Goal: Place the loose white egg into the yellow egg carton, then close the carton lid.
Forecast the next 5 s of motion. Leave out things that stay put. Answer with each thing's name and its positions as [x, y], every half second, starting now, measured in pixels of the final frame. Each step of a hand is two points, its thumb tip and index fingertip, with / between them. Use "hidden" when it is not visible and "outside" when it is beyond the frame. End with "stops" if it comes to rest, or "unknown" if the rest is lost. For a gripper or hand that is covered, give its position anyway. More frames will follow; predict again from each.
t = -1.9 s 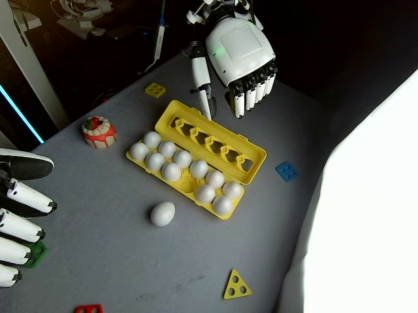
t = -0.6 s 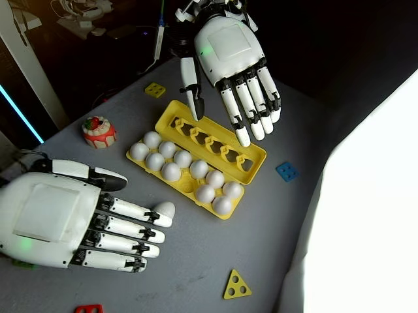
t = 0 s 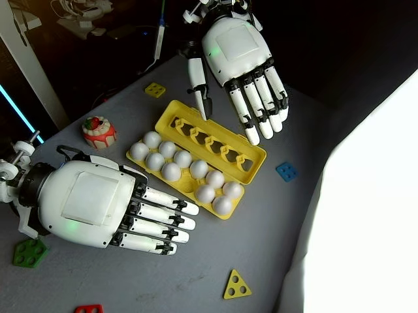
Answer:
white egg: [163, 214] [163, 214] [163, 214] [163, 214] [163, 214] [163, 214] [166, 211] [168, 209] [178, 195] [189, 178] [193, 175]
left robot hand: [148, 181]/[198, 210] [143, 193]/[199, 213] [147, 196]/[196, 214] [151, 198]/[195, 216] [154, 199]/[196, 219] [158, 199]/[195, 222] [163, 200]/[183, 220] [164, 198]/[182, 218] [174, 183]/[193, 202] [185, 167]/[205, 185] [189, 163]/[210, 181]
right robot hand: [206, 119]/[255, 144] [216, 120]/[262, 143] [217, 113]/[261, 136] [216, 110]/[260, 134] [213, 112]/[258, 135] [211, 113]/[256, 137] [213, 112]/[262, 135] [226, 109]/[280, 126] [229, 107]/[284, 124] [231, 106]/[287, 123] [234, 106]/[290, 123]

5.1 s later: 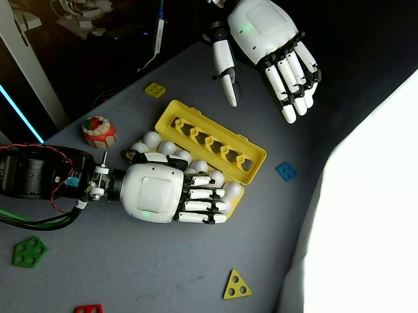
white egg: [192, 179] [188, 183] [188, 183] [188, 183] [188, 183] [188, 183] [188, 183] [188, 183] [188, 183] [187, 184] [182, 189]
left robot hand: [188, 165]/[209, 183] [193, 151]/[234, 181] [189, 149]/[241, 189] [140, 178]/[197, 226] [90, 208]/[152, 264] [53, 230]/[115, 293] [33, 239]/[91, 307] [46, 223]/[105, 283] [58, 207]/[119, 260] stops
right robot hand: [235, 106]/[292, 123] [238, 104]/[295, 119] [242, 99]/[294, 112] [241, 104]/[280, 116] [240, 109]/[266, 120] [237, 114]/[254, 123] [231, 120]/[244, 126] [222, 124]/[234, 128] [214, 129]/[223, 131] [216, 129]/[225, 132] [221, 129]/[233, 141]

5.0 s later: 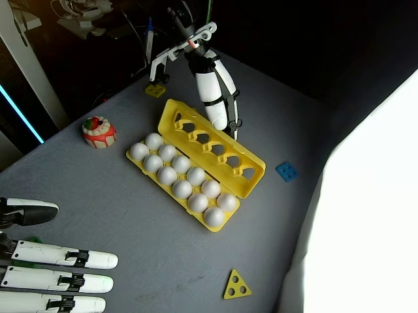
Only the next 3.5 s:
yellow egg carton: [196, 165] [192, 167] [188, 172] [185, 178] stops
left robot hand: [57, 209]/[118, 261] [57, 208]/[118, 260] [58, 207]/[118, 258] [58, 207]/[118, 257] [58, 206]/[118, 255] [58, 205]/[118, 254] [57, 207]/[96, 261] [58, 209]/[67, 263]
right robot hand: [221, 129]/[233, 141] [199, 128]/[216, 143] [168, 130]/[189, 148] [138, 133]/[164, 153] [122, 139]/[151, 159] [131, 138]/[164, 161] [167, 135]/[202, 155] [198, 126]/[227, 130]

